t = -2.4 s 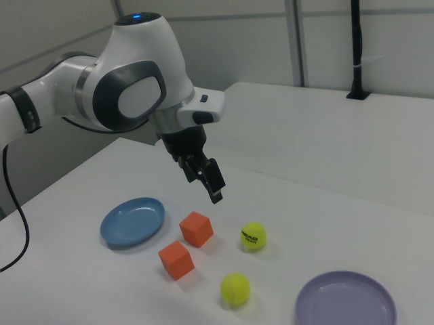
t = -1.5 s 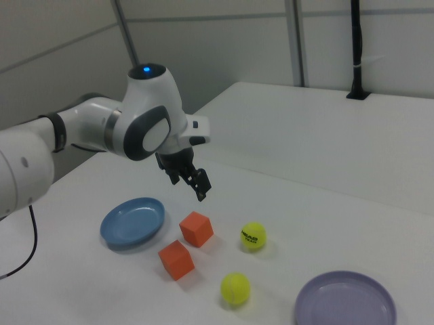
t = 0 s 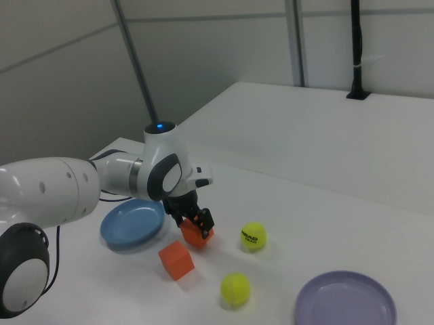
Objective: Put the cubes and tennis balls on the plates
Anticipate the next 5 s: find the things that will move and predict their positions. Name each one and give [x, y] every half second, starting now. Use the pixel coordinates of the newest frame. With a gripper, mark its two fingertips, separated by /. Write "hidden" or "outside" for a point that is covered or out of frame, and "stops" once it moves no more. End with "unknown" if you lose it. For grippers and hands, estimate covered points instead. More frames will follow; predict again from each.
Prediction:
orange cube: [197, 230] [171, 212] [146, 200] [127, 210] [130, 222] stops
orange cube: [176, 260] [176, 260] [176, 260] [176, 260] [176, 260] [176, 260] [176, 260] [176, 260] [175, 260] [167, 250] [148, 230]
gripper: [206, 237]/[182, 226] [197, 227]/[181, 220] [147, 204]/[131, 200] [130, 215]/[114, 211] [135, 207]/[113, 201] [169, 221]/[152, 205] [180, 257]/[164, 237] [183, 261]/[165, 243] [183, 268]/[166, 250] [179, 263]/[167, 252] [155, 210]/[141, 200]

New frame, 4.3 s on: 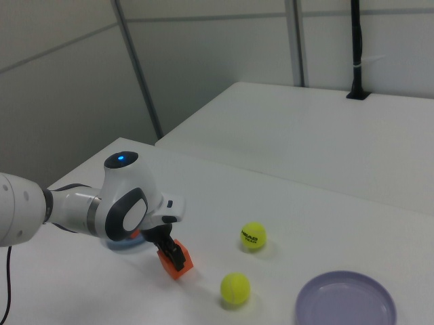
orange cube: [175, 259] [156, 239] [137, 218] [123, 202] [122, 203] stops
yellow tennis ball: [235, 288] [235, 288] [235, 288] [235, 288] [235, 288] [235, 288] [235, 288] [235, 288] [235, 288] [236, 290] [251, 294]
gripper: [180, 268]/[165, 253] [176, 238]/[164, 227] [130, 196]/[116, 187] [130, 211]/[116, 203] [128, 215]/[110, 205] [137, 191]/[118, 179] [195, 230]/[175, 212] [228, 264]/[206, 244] [245, 292]/[223, 272] [247, 297]/[225, 277] [247, 297]/[231, 281]

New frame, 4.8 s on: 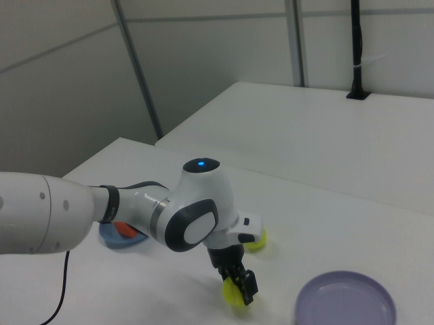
yellow tennis ball: [237, 291] [269, 297] [300, 303] [332, 309] [333, 311] [333, 314] stops
yellow tennis ball with HEAD logo: [254, 236] hidden hidden hidden hidden hidden [254, 236] [254, 236] [275, 220] [311, 245] [342, 275]
gripper: [249, 302]/[229, 284] [263, 290]/[247, 274] [328, 307]/[309, 283] [345, 323]/[325, 298] [334, 275]/[306, 248] [266, 235]/[244, 213] [257, 237]/[235, 218] [262, 249]/[241, 231] [273, 229]/[257, 215] [336, 259]/[319, 239] [347, 290]/[328, 266]

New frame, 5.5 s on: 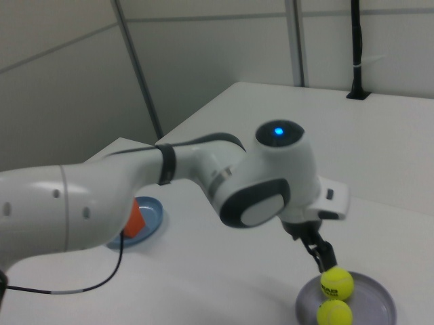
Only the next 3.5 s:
gripper: [323, 268]/[298, 239] [264, 231]/[238, 210] [233, 212]/[207, 193] [233, 214]/[207, 194] [233, 214]/[207, 194] [233, 214]/[207, 194] [232, 213]/[206, 194] [229, 212]/[203, 193]

